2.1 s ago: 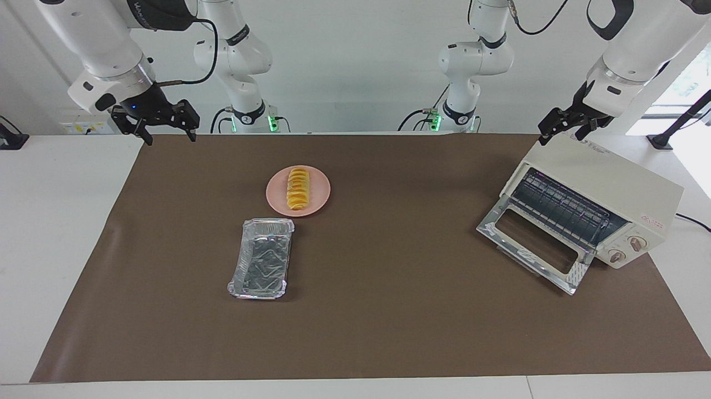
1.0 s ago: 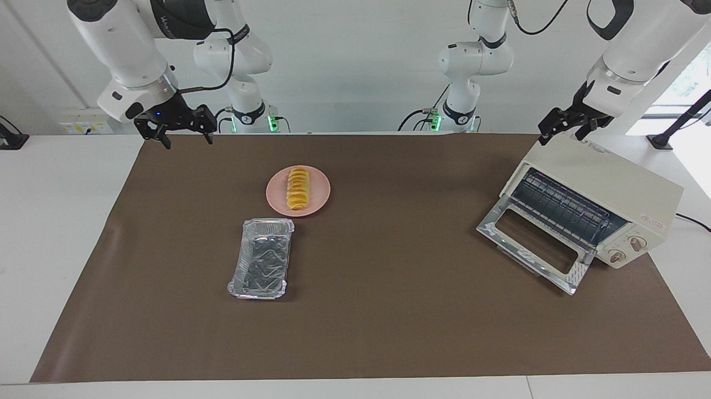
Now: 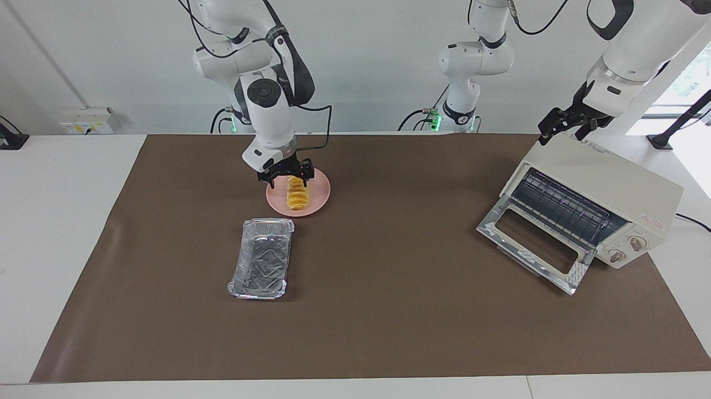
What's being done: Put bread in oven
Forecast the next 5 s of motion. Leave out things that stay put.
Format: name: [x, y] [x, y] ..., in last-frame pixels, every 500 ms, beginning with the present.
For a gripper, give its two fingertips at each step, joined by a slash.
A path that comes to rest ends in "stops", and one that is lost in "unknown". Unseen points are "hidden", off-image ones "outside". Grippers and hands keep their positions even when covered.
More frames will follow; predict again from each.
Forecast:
yellow ridged bread loaf: [298, 188] [298, 188] [298, 188] [299, 187] [287, 199] [266, 230] [260, 254] [262, 267] stops
robot's right gripper: [274, 186]/[304, 185] [281, 201]/[309, 199] [289, 205]/[313, 203] [299, 205]/[305, 204] [289, 209]/[294, 209] [262, 251]/[267, 252] [257, 273]/[262, 273] [258, 287]/[263, 287] [250, 286]/[272, 286] [239, 268]/[273, 268] [217, 268]/[250, 265]

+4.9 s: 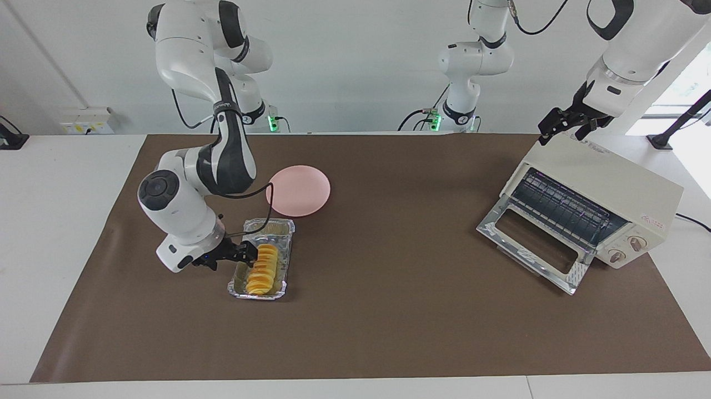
yellow ridged bread loaf: [263, 269] [263, 269] [262, 268] [262, 267] [271, 254] [364, 224] [403, 229] [406, 232] stops
aluminium foil tray: [262, 258] [262, 258] [261, 258] [262, 256] [270, 242] [366, 213] [405, 218] [408, 222] stops
robot's left gripper: [545, 142]/[579, 137] [545, 142]/[579, 137] [545, 142]/[579, 137] [545, 142]/[579, 137] [545, 142]/[579, 137] [545, 142]/[579, 137] [545, 142]/[579, 137] [545, 142]/[579, 137] [545, 142]/[579, 137] [518, 152]/[556, 151] [431, 195]/[467, 197]
robot's right gripper: [217, 267]/[251, 265] [219, 265]/[252, 261] [234, 267]/[246, 266] [241, 266]/[242, 266] [248, 252]/[249, 252] [343, 220]/[344, 220] [382, 227]/[383, 227] [384, 229]/[385, 229] [376, 229]/[396, 228] [330, 223]/[363, 226] [220, 219]/[255, 216]

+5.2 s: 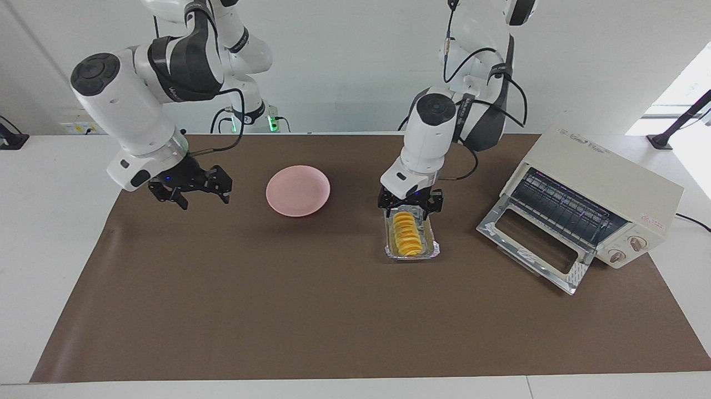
yellow ridged bread loaf: [408, 234] [408, 234] [408, 234] [409, 235] [437, 236] [494, 235] [559, 234] [567, 221] [568, 216] stops
aluminium foil tray: [409, 224] [409, 224] [409, 224] [410, 225] [434, 227] [486, 228] [547, 226] [558, 214] [560, 210] stops
robot's left gripper: [391, 216]/[424, 218] [375, 220]/[406, 219] [375, 221]/[393, 219] [383, 221]/[387, 221] [396, 223]/[396, 223] [487, 229]/[487, 229] [532, 233]/[532, 232] [538, 221]/[539, 220] [542, 213]/[542, 213] stops
robot's right gripper: [188, 205]/[226, 200] [170, 168]/[210, 163] [161, 155]/[200, 152] [151, 153]/[192, 150] stops

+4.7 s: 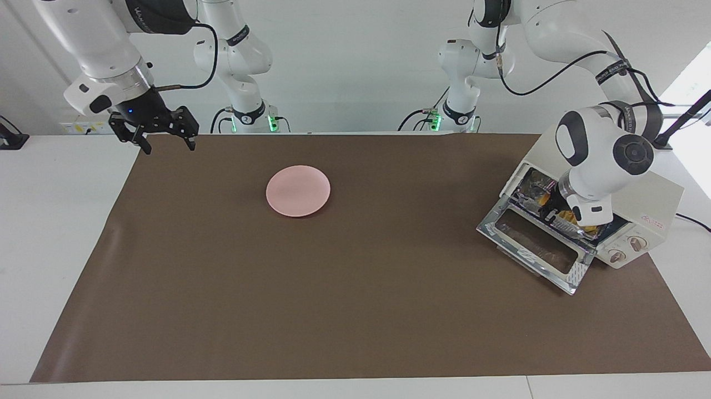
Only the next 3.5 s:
robot's left gripper: [545, 212]/[545, 212] [542, 215]/[546, 210] [541, 228]/[560, 206] [546, 224]/[570, 205] [548, 175]/[581, 164] [552, 143]/[585, 136] [557, 145]/[589, 139] [549, 151]/[584, 147]

